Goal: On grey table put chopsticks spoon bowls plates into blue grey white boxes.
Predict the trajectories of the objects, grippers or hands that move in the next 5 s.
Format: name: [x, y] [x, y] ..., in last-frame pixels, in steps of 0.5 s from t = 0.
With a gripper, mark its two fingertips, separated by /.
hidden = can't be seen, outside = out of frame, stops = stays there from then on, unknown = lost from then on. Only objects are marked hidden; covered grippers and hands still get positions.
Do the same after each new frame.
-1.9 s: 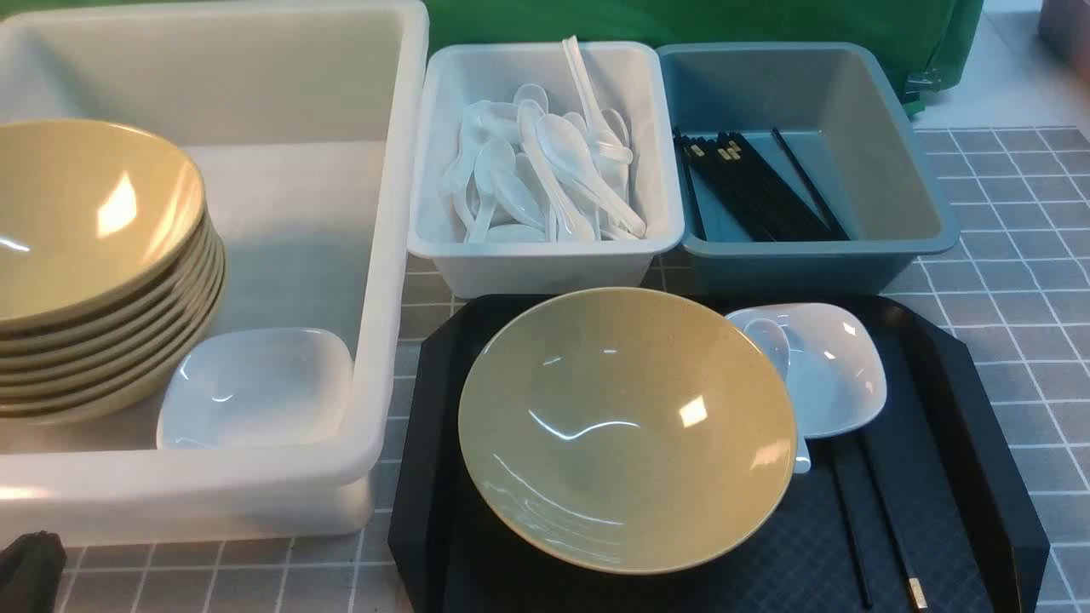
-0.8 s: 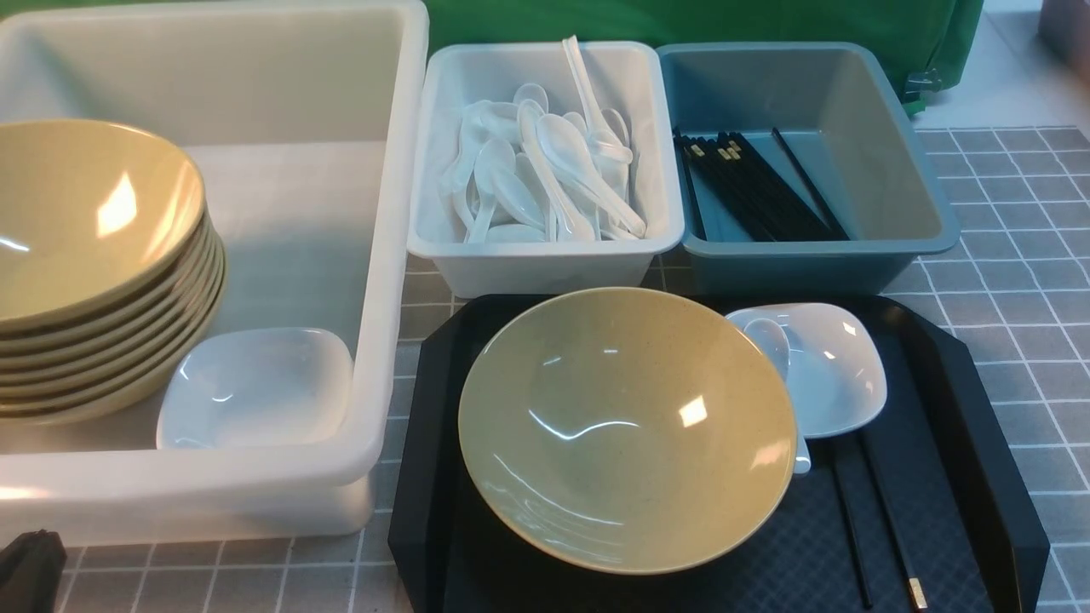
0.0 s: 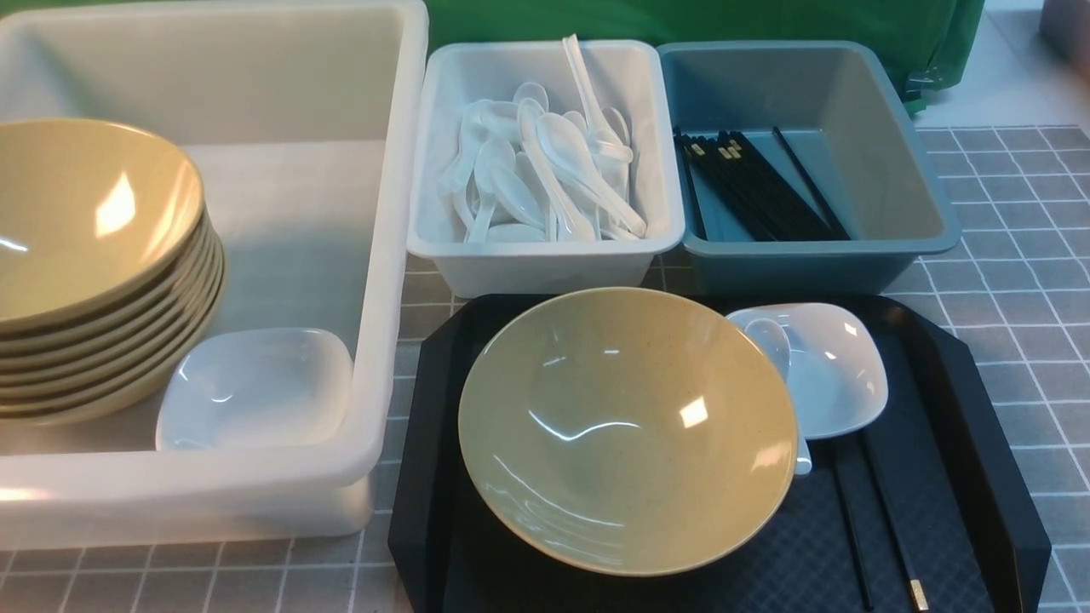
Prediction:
large tan bowl: [627, 429] [627, 429] [627, 429] [627, 429] [467, 342] [202, 196] [48, 156] [49, 196] [48, 209] stops
robot's left gripper: outside outside [401, 210]/[405, 211] [469, 310]/[520, 350] [527, 371]/[547, 383] [369, 62]/[370, 63] outside outside outside [85, 110]/[85, 110] [220, 432]/[220, 432]
robot's right gripper: outside outside outside [1077, 459]/[1083, 457] [1077, 457]/[1083, 455] [1075, 470]/[1080, 468] [1056, 475]/[1061, 472] [1035, 492]/[1041, 490] [992, 504]/[1023, 495] [923, 437]/[955, 428] [766, 419]/[804, 417]

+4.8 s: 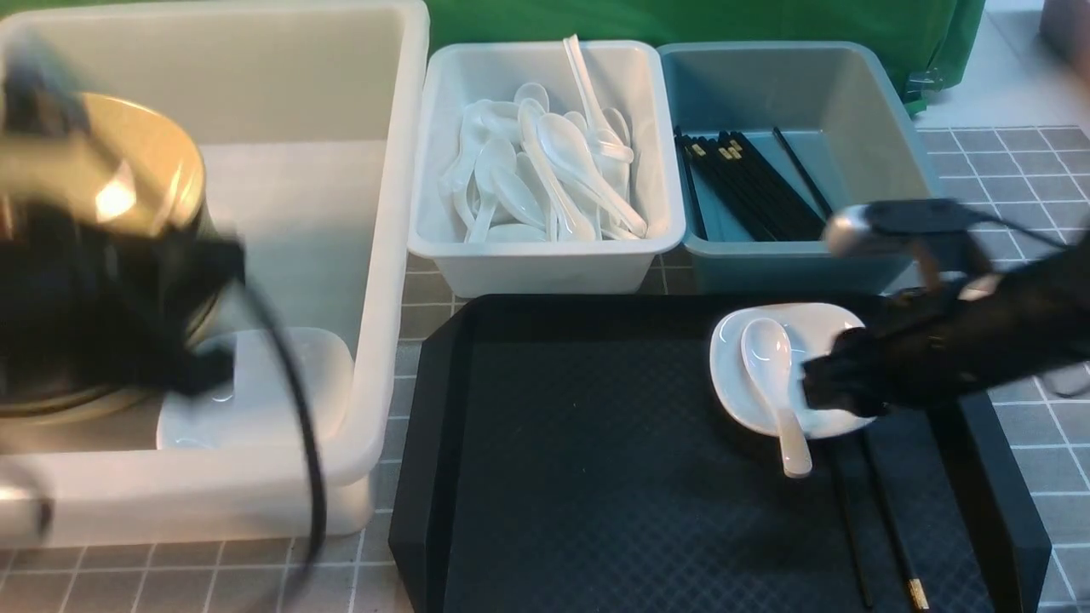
white soup spoon: [775, 390] [779, 386] [782, 383] [783, 381] [639, 185] [542, 139] [538, 198] stops
small white dish: [799, 370] [795, 367] [790, 365] [785, 366] [782, 371] [782, 371] [783, 372] [783, 374] [780, 377] [743, 323] [426, 211]
robot's left gripper: [232, 262]/[233, 262] [170, 497]/[170, 497] [162, 472]/[162, 472] [165, 468]/[165, 468] [162, 453]/[163, 453] [168, 464]/[168, 464] [168, 453]/[168, 454] [169, 455]/[169, 456] [171, 465]/[171, 465] [20, 497]/[20, 497] outside
robot's right gripper: [808, 397]/[838, 393] [769, 419]/[792, 417] [792, 361]/[797, 359] [765, 412]/[798, 403] [639, 226]/[657, 212] [573, 153]/[625, 119] [801, 369]/[851, 350] [814, 355]/[845, 343] [813, 361]/[850, 348] [845, 321]/[853, 318] [492, 136]/[500, 130]

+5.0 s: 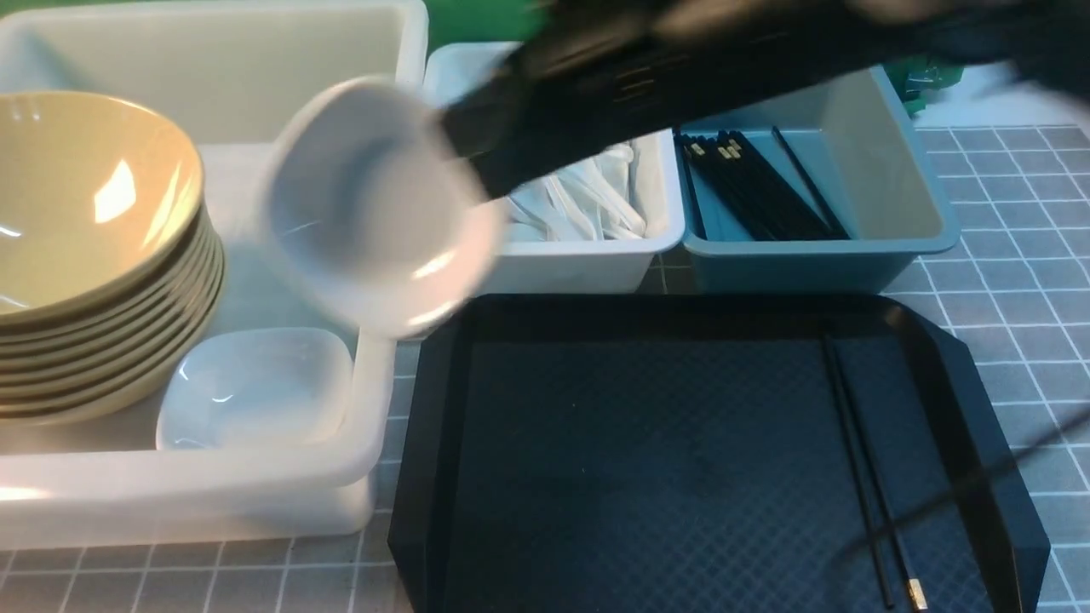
small white dish: [381, 206] [285, 343] [252, 388] stops
black chopstick with gold band: [875, 473] [875, 473] [875, 473] [883, 473] [863, 455] [812, 184] [763, 113] [758, 159] [770, 180] [777, 191] [777, 191]
black chopstick: [857, 472] [857, 472] [857, 472] [864, 472] [833, 474] [821, 475] [821, 475] [820, 440] [818, 386] [794, 220] [750, 120]
robot's right gripper: [447, 144]/[455, 137] [313, 298]/[341, 245] [797, 352]/[849, 315] [864, 493]/[917, 479] [858, 495]/[865, 490] [803, 211]/[811, 206] [760, 118]/[808, 97] [804, 442]/[835, 419] [801, 463]/[806, 459] [778, 1]/outside outside

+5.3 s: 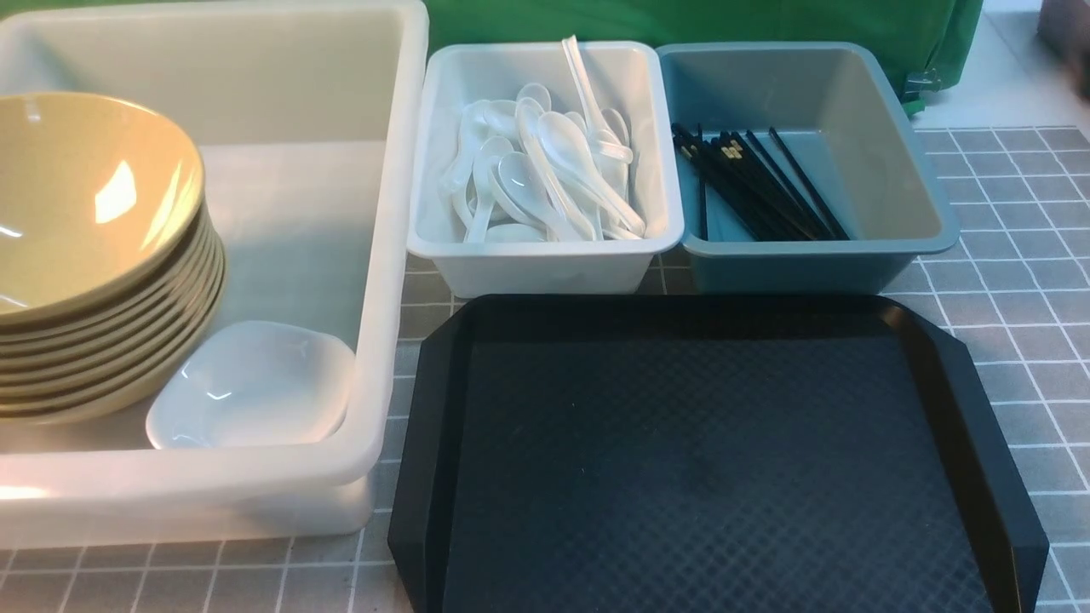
robot's left gripper: outside outside outside outside outside outside [74, 549]/[74, 549] stops
robot's right gripper: outside [1088, 424]/outside outside outside stops

